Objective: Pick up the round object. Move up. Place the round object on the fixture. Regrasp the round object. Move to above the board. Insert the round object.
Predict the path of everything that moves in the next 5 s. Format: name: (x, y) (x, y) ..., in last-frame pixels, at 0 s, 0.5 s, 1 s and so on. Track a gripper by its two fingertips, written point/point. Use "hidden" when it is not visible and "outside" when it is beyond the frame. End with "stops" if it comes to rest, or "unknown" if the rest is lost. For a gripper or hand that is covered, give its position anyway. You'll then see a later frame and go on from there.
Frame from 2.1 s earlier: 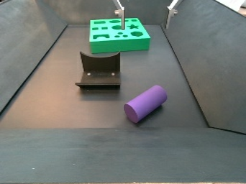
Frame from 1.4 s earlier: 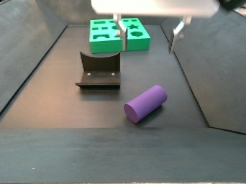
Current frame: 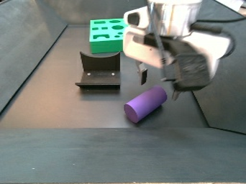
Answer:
purple cylinder: (145, 104) (145, 104) (145, 103) (145, 101) (147, 96) (149, 85) (151, 70) (154, 48) (144, 23) (131, 10) (120, 7)
gripper: (144, 84)/(172, 97) (142, 94)/(166, 110) (148, 99)/(158, 106) (148, 97)/(158, 104) (150, 94)/(161, 101) (151, 83)/(162, 90) (152, 70)/(164, 77) (156, 50)/(170, 57) (147, 27)/(162, 32) (127, 10)/(142, 13) (113, 10)/(129, 12)

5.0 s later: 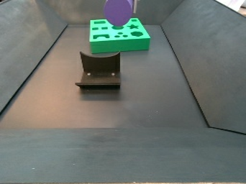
purple cylinder: (120, 7) (113, 12) (106, 17) (101, 20) (99, 31) (100, 54) (99, 64) stops
gripper: (113, 10)/(129, 12) (110, 15)/(126, 16) (99, 18)/(114, 19) (91, 17)/(106, 17) (92, 23)/(107, 24) (93, 48)/(106, 48) (92, 58)/(105, 57) (85, 57)/(112, 57) (81, 40)/(111, 40) (78, 20)/(110, 20) (80, 5)/(112, 3)

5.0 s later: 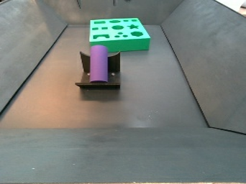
purple cylinder: (99, 64) (99, 64) (99, 64) (99, 64) (99, 64) (99, 64) (99, 64) (99, 64) (99, 64) (100, 64) (101, 57)
gripper: (80, 5)/(112, 3) (80, 7)/(112, 4) (80, 8)/(113, 5) (80, 8)/(114, 5) (80, 5)/(114, 4) (80, 6)/(114, 3) (85, 31)/(116, 29) (87, 51)/(116, 49) (87, 62)/(114, 60) (92, 62)/(110, 61) (95, 54)/(108, 53)

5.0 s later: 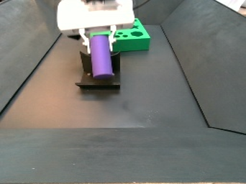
purple cylinder: (101, 57) (101, 36) (101, 13) (101, 1) hidden hidden hidden hidden hidden (111, 0) (112, 3)
gripper: (95, 54)/(108, 53) (94, 34)/(110, 33) (93, 9)/(111, 9) outside outside outside outside outside outside outside outside

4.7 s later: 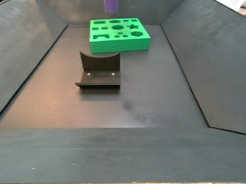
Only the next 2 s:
purple cylinder: (111, 0) (113, 5) (116, 12) (119, 15) (117, 18)
gripper: outside outside (110, 5)/(119, 5) (115, 10)/(124, 10) (111, 13)/(120, 13)

